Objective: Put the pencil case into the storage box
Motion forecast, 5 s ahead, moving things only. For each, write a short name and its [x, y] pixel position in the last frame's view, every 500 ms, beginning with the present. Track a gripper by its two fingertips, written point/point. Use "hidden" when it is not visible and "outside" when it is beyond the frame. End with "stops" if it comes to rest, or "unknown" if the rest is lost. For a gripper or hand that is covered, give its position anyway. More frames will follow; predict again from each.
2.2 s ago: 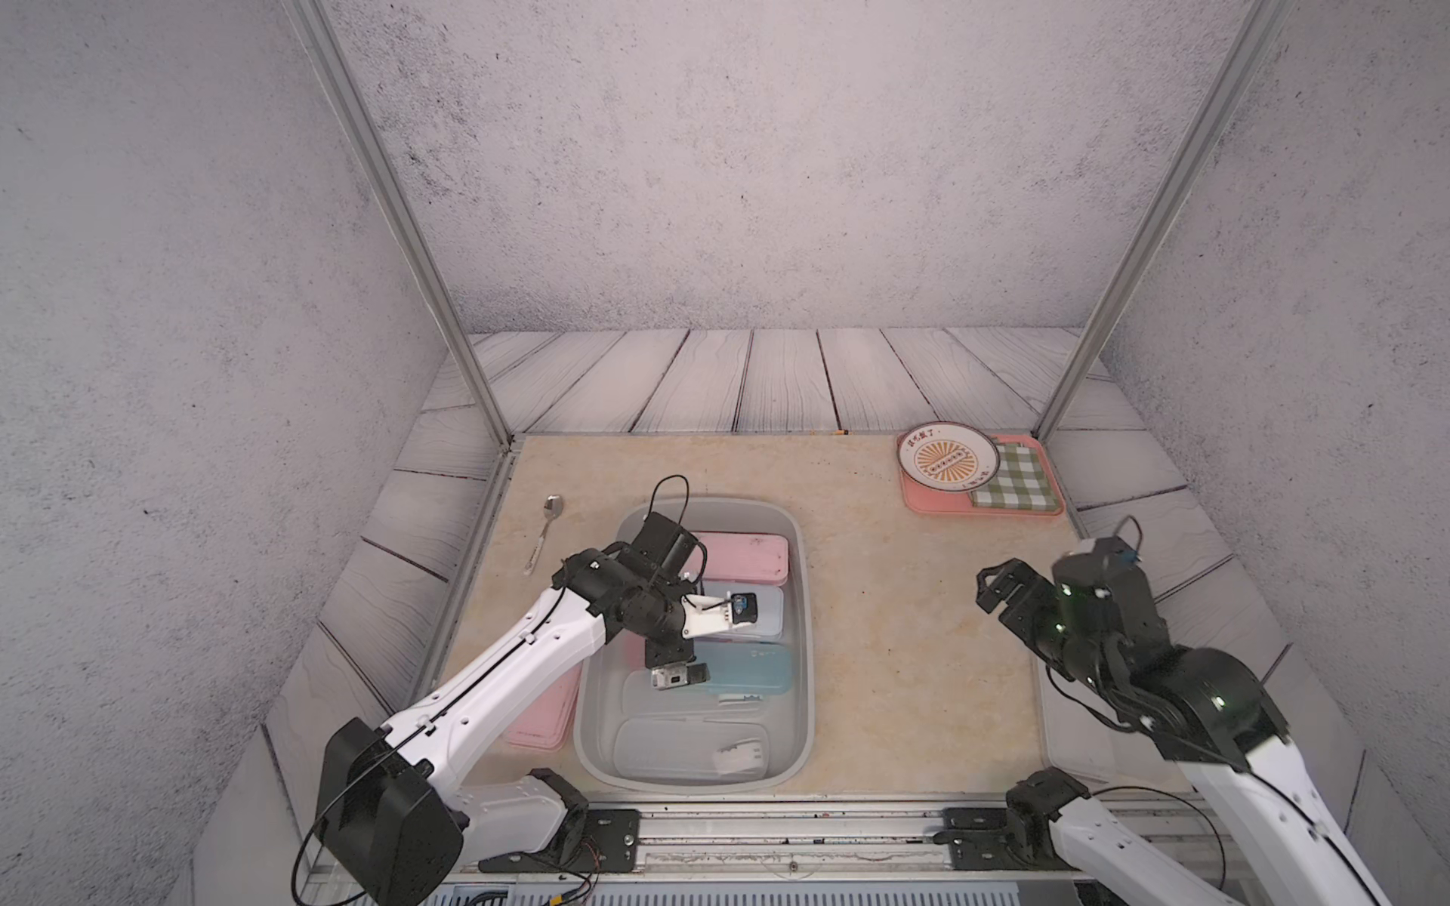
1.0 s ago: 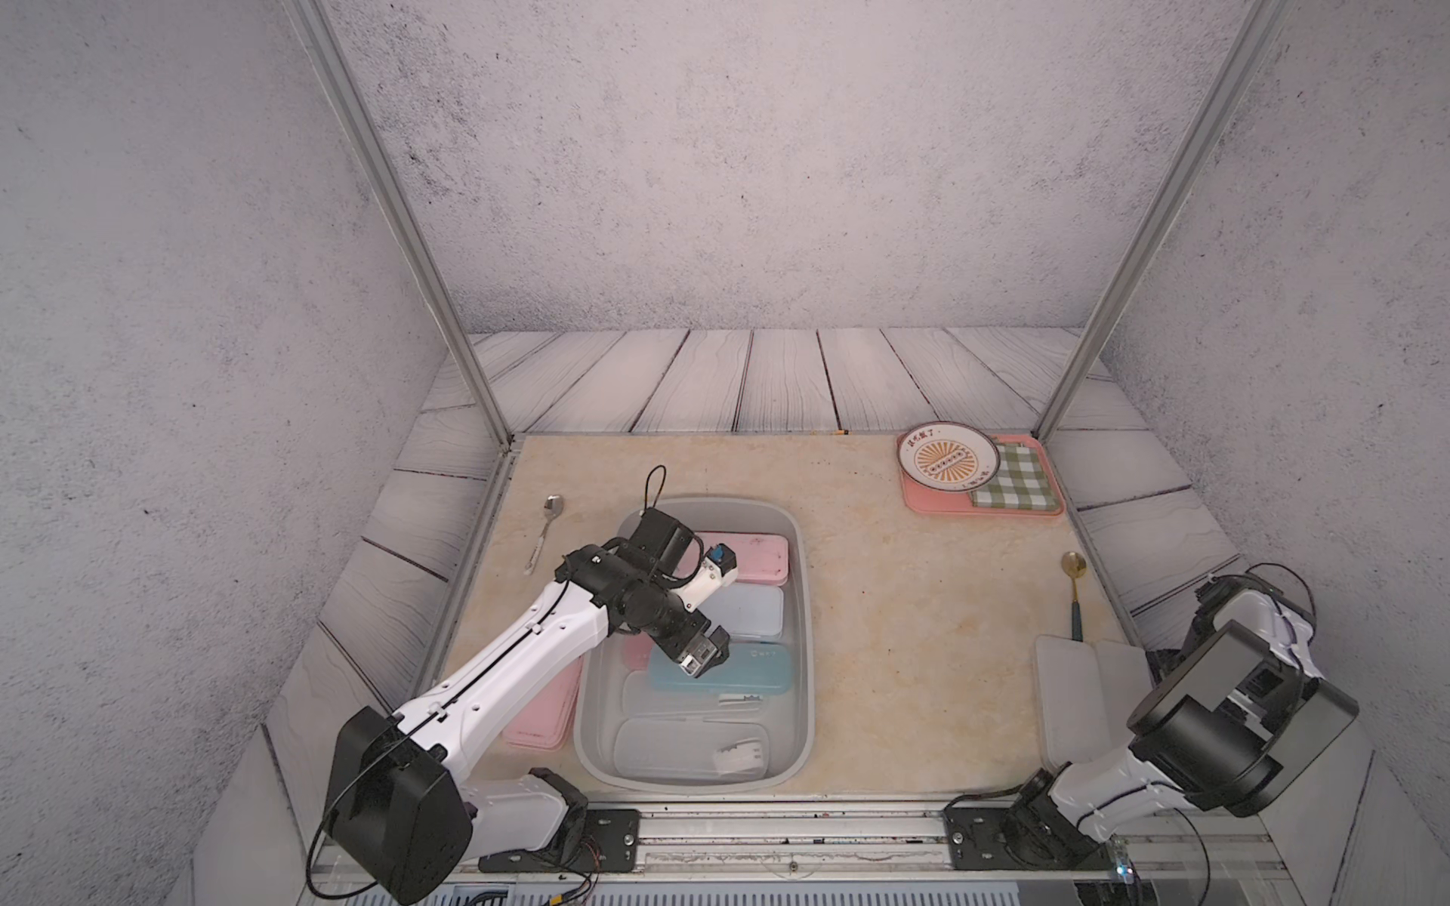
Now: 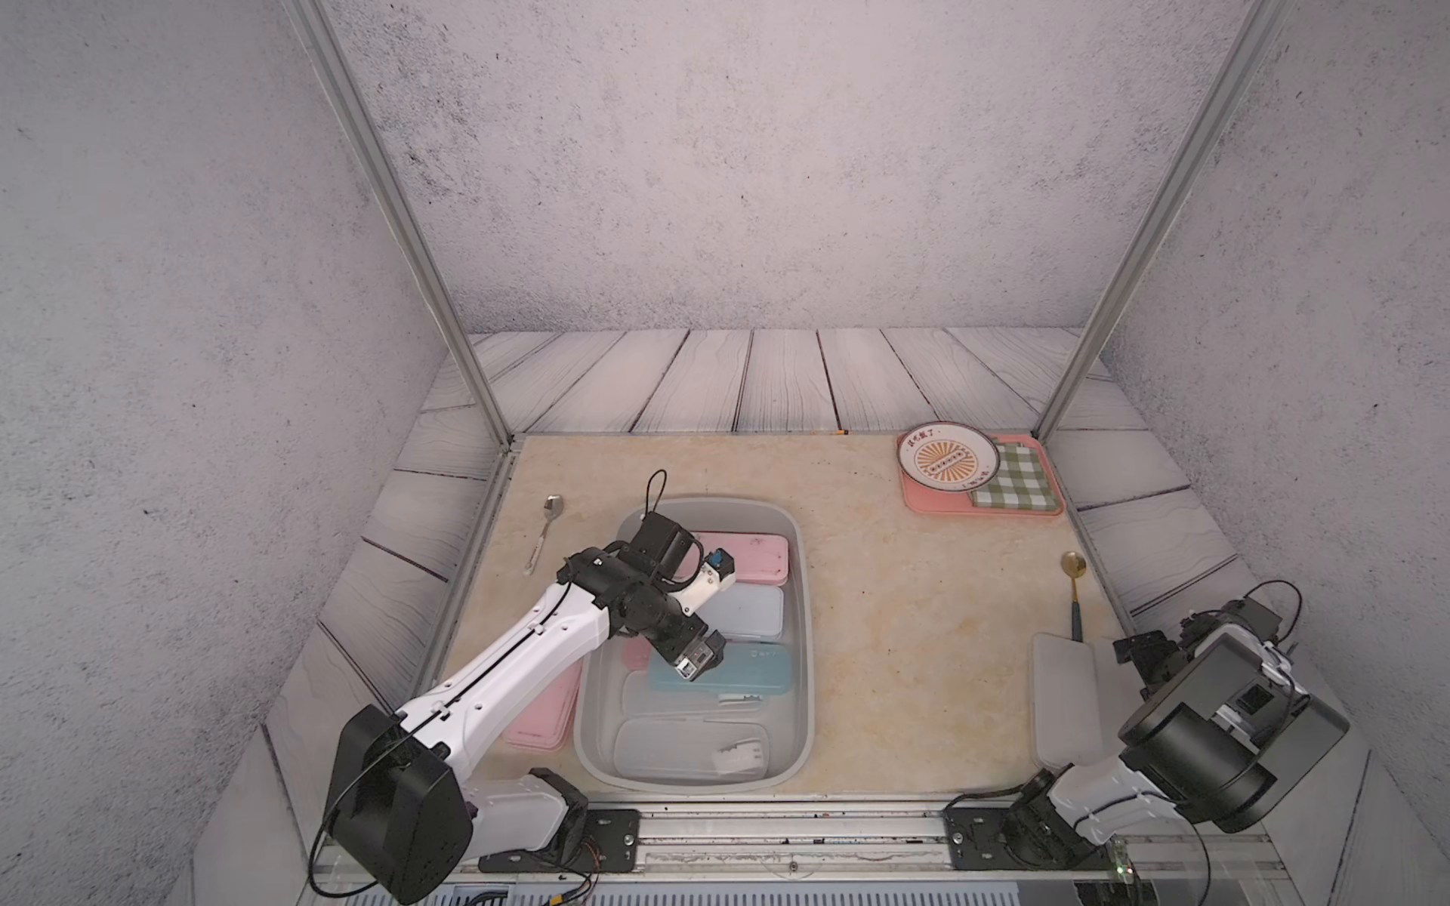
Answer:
rounded frosted white pencil case: [1067, 700] [976, 650] [919, 618] stops
rectangular translucent pencil case: [1121, 704] [1039, 665] [990, 639] [990, 636] [988, 636] [990, 640] [910, 617] [810, 586] [710, 595] [713, 680] [720, 697]
robot's left gripper: [677, 618]/[718, 660] [678, 618]/[719, 660] [687, 611]/[728, 649] [676, 604]/[720, 639] [653, 593]/[702, 619] [654, 592]/[703, 618] [645, 590]/[695, 615] [569, 551]/[625, 554] [469, 580]/[531, 562] stops
robot's right gripper: [1121, 664]/[1154, 727] [1048, 631]/[1075, 690] [975, 605]/[1011, 657] [994, 606]/[1039, 655] [976, 623]/[1021, 666] [965, 631]/[1007, 671] [994, 620]/[1032, 657] [907, 570]/[953, 583] [700, 618]/[725, 576] [722, 707]/[717, 656] [724, 726]/[721, 678]

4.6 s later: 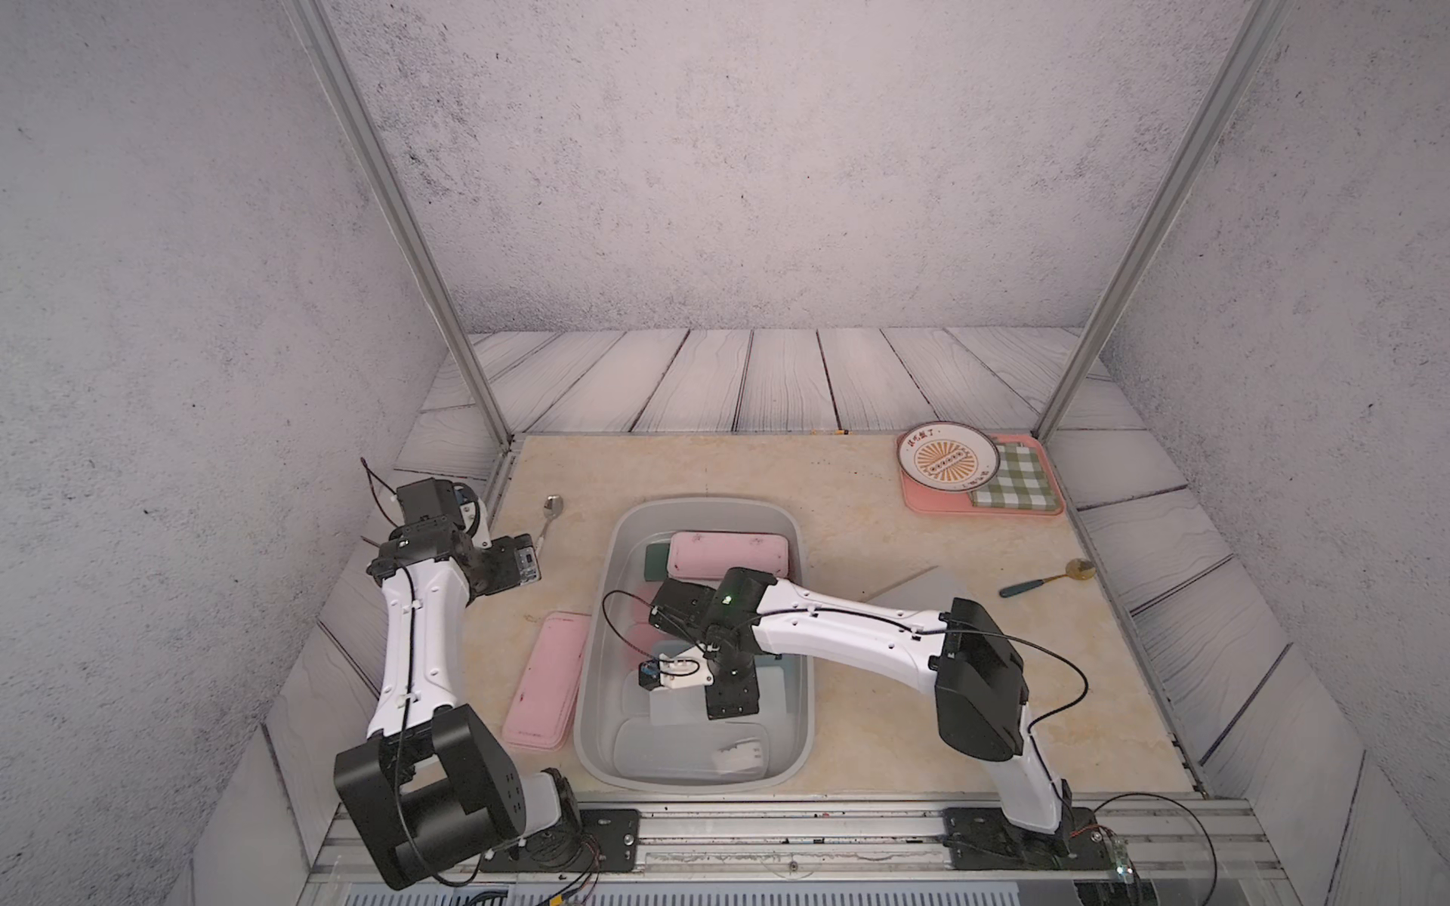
rectangular translucent pencil case: [718, 693] [721, 698] [723, 700] [723, 700] [723, 702] [723, 702] [722, 709] stops
robot's left gripper: [473, 586]/[533, 565] [476, 586]/[534, 566] [520, 585]/[570, 578] [644, 680]/[645, 752] [683, 674]/[675, 744] [690, 661]/[684, 729] [699, 655]/[694, 718] [690, 676]/[687, 728] [681, 702]/[681, 757] [683, 665]/[688, 734] [562, 624]/[607, 667]
robot's right gripper: [727, 717]/[722, 667] [719, 723]/[718, 679] [728, 723]/[732, 672] [783, 607]/[812, 574] [825, 595]/[861, 580] [828, 591]/[864, 578] [831, 590]/[867, 578] [835, 591]/[872, 579] [838, 595]/[875, 584] [852, 587]/[898, 584] [885, 568]/[931, 586]

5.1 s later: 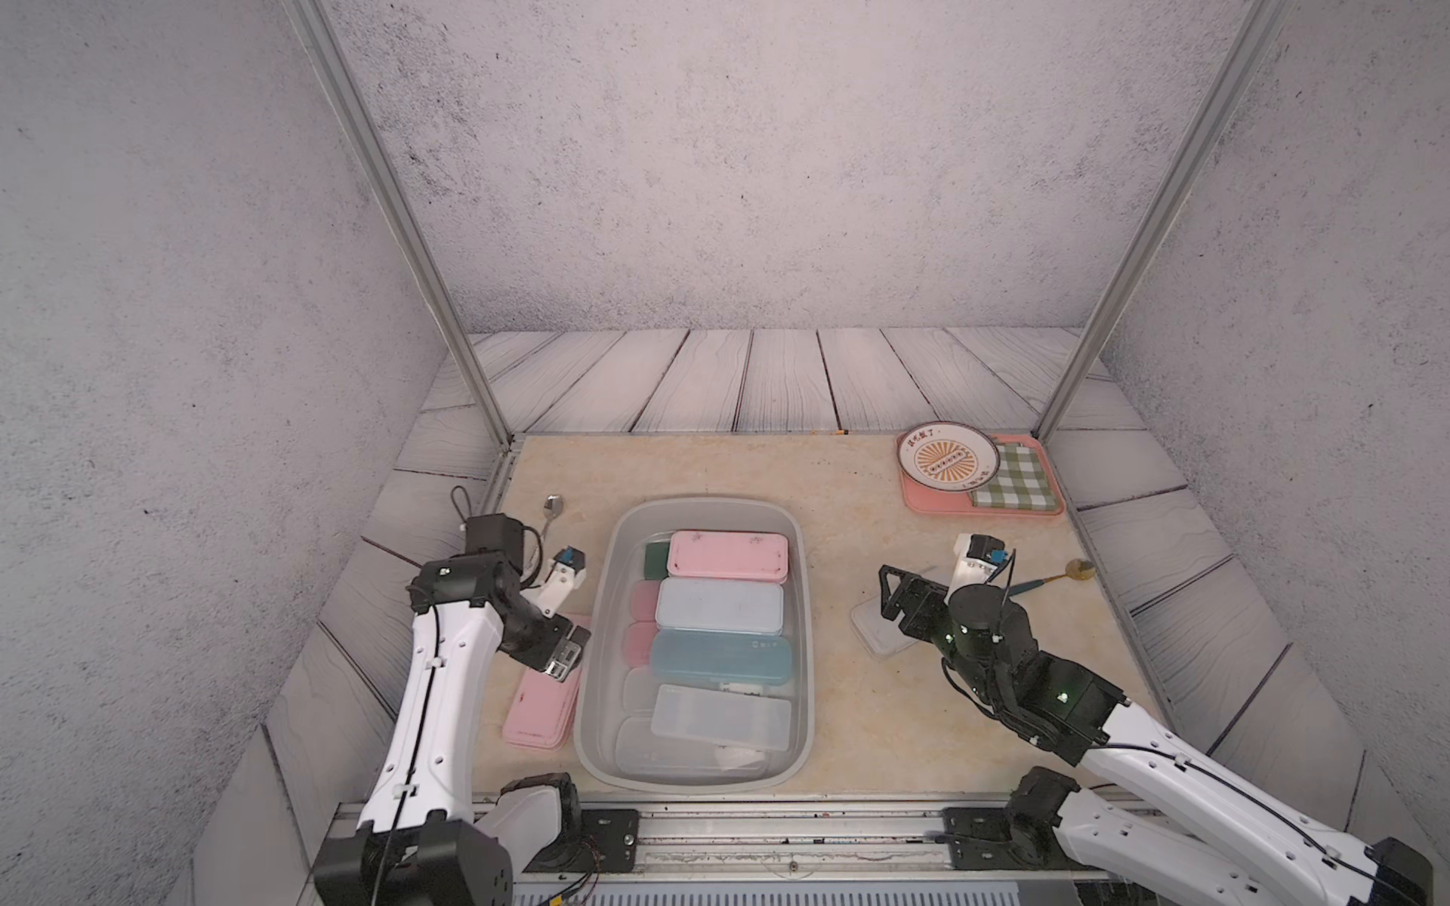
rounded frosted white pencil case: [913, 612] [913, 612] [913, 612] [913, 612] [912, 613] [909, 616] [905, 620] [911, 583] [809, 529] [740, 531] [719, 540]
robot's left gripper: [524, 635]/[578, 662] [559, 601]/[609, 615] [734, 541]/[772, 565] [851, 559]/[885, 577] [874, 594]/[902, 608] [883, 610]/[911, 619] [884, 613]/[912, 618] [823, 522]/[858, 531] [574, 482]/[618, 473] [520, 550]/[567, 535] [535, 557]/[580, 545]
robot's right gripper: [885, 568]/[931, 586] [911, 556]/[963, 597] [933, 581]/[962, 626] [963, 612]/[981, 657] [949, 620]/[964, 655] [913, 587]/[925, 618] [911, 603]/[920, 620] [928, 575]/[933, 589] [831, 507]/[836, 521] [731, 518]/[736, 533] [724, 522]/[730, 556]

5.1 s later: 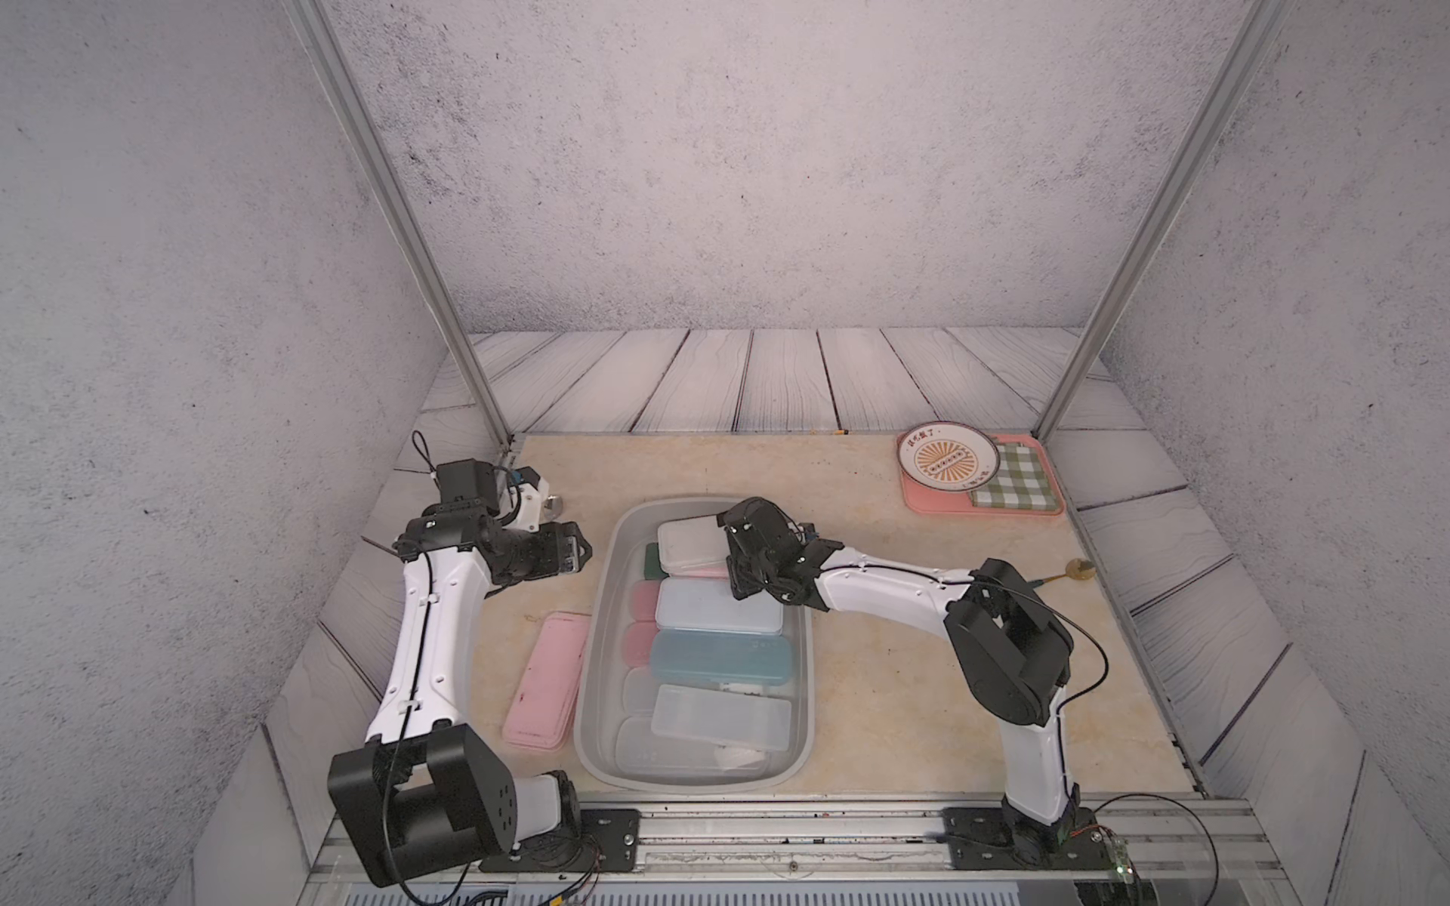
pink pencil case: [548, 679] [548, 679] [548, 679] [549, 675] [551, 670] [553, 655] [555, 652] [556, 652] [558, 650] [560, 639] [560, 604]
robot's left gripper: [547, 562]/[590, 552] [549, 585]/[594, 579] [491, 691]/[555, 696] [518, 690]/[575, 703] [528, 681]/[577, 696] [522, 649]/[568, 660] [511, 633]/[568, 642] [527, 663]/[580, 677] [530, 660]/[582, 677] [528, 650]/[580, 669] [526, 635]/[577, 651]
robot's right gripper: [720, 517]/[731, 568] [715, 546]/[741, 598] [778, 507]/[823, 530] [788, 519]/[828, 548] [777, 516]/[811, 549] [768, 508]/[799, 545] [771, 501]/[801, 539] [768, 492]/[795, 533] [766, 482]/[790, 525] stops

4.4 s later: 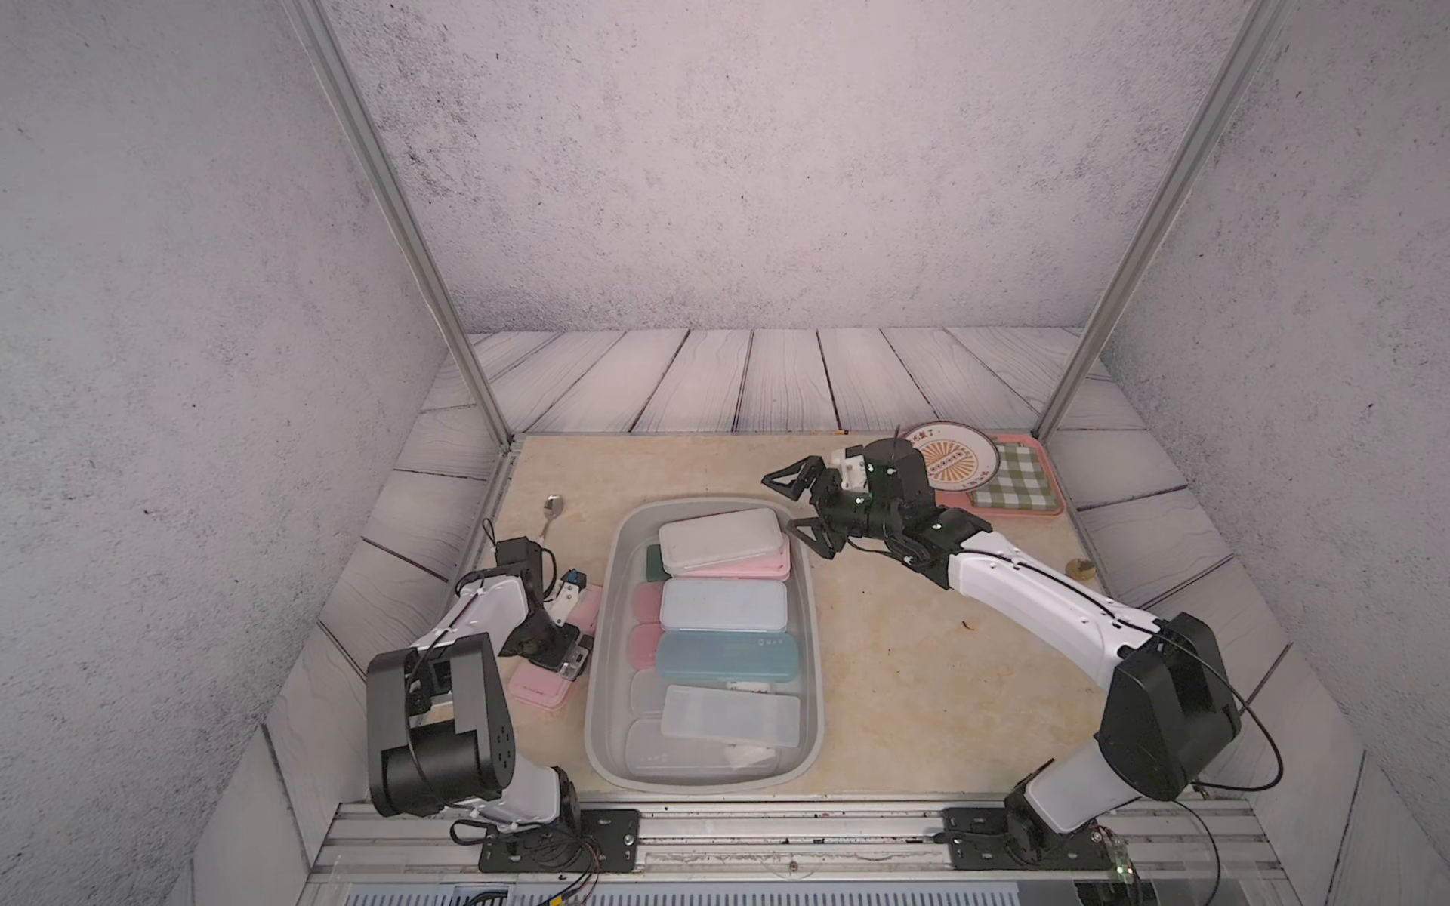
pink pencil case: [560, 646] [560, 611] [560, 576] [642, 569] [715, 578] [731, 578] [733, 574] [748, 569] [752, 566] [718, 571] [721, 584]
robot's left gripper: [530, 651]/[582, 670] [526, 635]/[577, 652] [508, 588]/[564, 600] [623, 567]/[658, 609] [701, 564]/[710, 619] [711, 559]/[717, 614] [713, 554]/[721, 610] [706, 554]/[715, 614] [629, 529]/[662, 581] [595, 575]/[648, 585] [602, 593]/[653, 595]
robot's right gripper: [765, 480]/[787, 523] [764, 477]/[786, 521] [765, 480]/[787, 524] [790, 496]/[820, 534] [802, 535]/[824, 557] [778, 555]/[792, 571] [762, 563]/[774, 576] [766, 562]/[774, 571] [775, 561]/[783, 571] [741, 564]/[750, 573] [747, 578]/[768, 594]

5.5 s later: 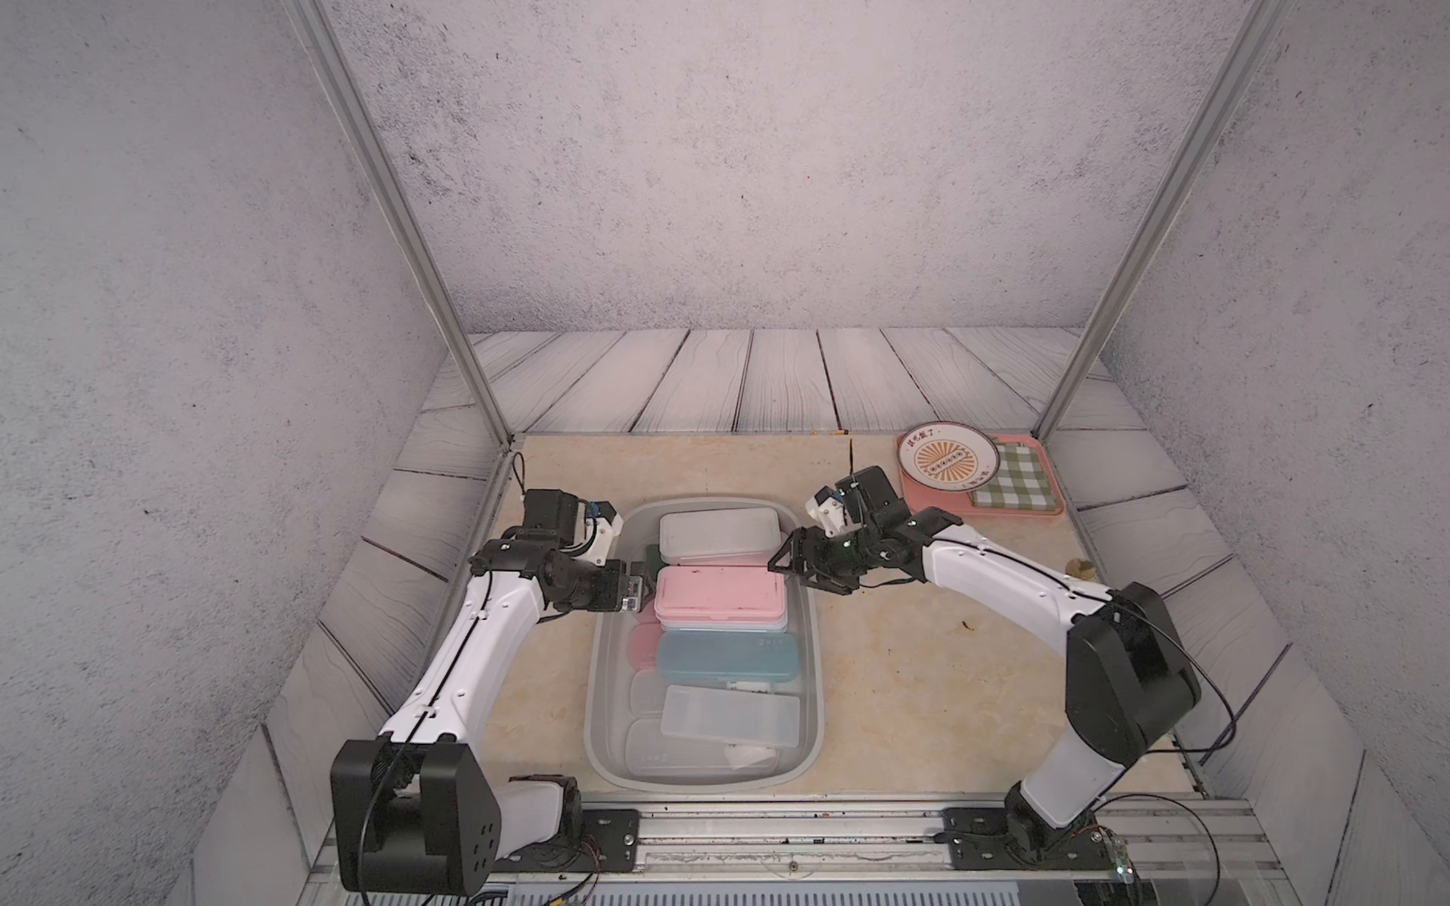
grey plastic storage box: [705, 643] [705, 643] [705, 643] [709, 641] [733, 630] [759, 621] stops
pink pencil case: [721, 596] [721, 596] [721, 596] [722, 593] [736, 583] [768, 575] stops
rounded frosted white pencil case: [721, 537] [721, 537] [721, 537] [721, 535] [728, 526] [766, 519] stops
rectangular translucent pencil case: [732, 716] [732, 716] [732, 716] [736, 713] [759, 698] [782, 691] stops
robot's left gripper: [602, 593]/[653, 593] [519, 562]/[583, 551] [516, 607]/[564, 591] [596, 627]/[615, 618] [628, 625]/[635, 622] [657, 604]/[664, 602] [575, 564]/[631, 550] [522, 609]/[576, 585] [543, 594]/[596, 582] [565, 559]/[619, 558] [557, 555]/[612, 552]
robot's right gripper: [770, 566]/[800, 580] [886, 507]/[941, 518] [910, 551]/[973, 558] [895, 582]/[948, 605] [895, 593]/[946, 621] [913, 606]/[964, 636] [929, 573]/[992, 577] [959, 557]/[1016, 565] [949, 552]/[1004, 557] stops

